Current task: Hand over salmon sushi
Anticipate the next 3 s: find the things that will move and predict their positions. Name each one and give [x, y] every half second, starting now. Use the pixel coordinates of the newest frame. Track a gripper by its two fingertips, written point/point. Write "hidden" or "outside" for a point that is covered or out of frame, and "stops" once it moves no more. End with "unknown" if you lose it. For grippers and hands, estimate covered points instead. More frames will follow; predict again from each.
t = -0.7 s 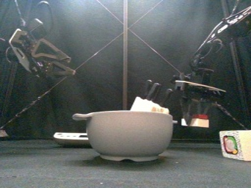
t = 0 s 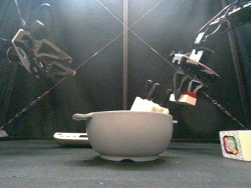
toy salmon sushi block: [183, 98] [167, 64] [151, 51] [129, 52] [115, 53] [109, 53] [103, 53]
robot's left gripper: [73, 69]/[67, 55] [74, 66]/[68, 51] [78, 52]/[69, 33] [80, 45]/[68, 24] [90, 50]/[76, 31] [96, 51]/[85, 31] [98, 53]/[88, 33]
robot's right gripper: [172, 86]/[184, 93] [159, 46]/[165, 61] [145, 37]/[149, 54] [121, 40]/[126, 56] [102, 37]/[106, 56] [100, 38]/[103, 57] [99, 37]/[103, 56]

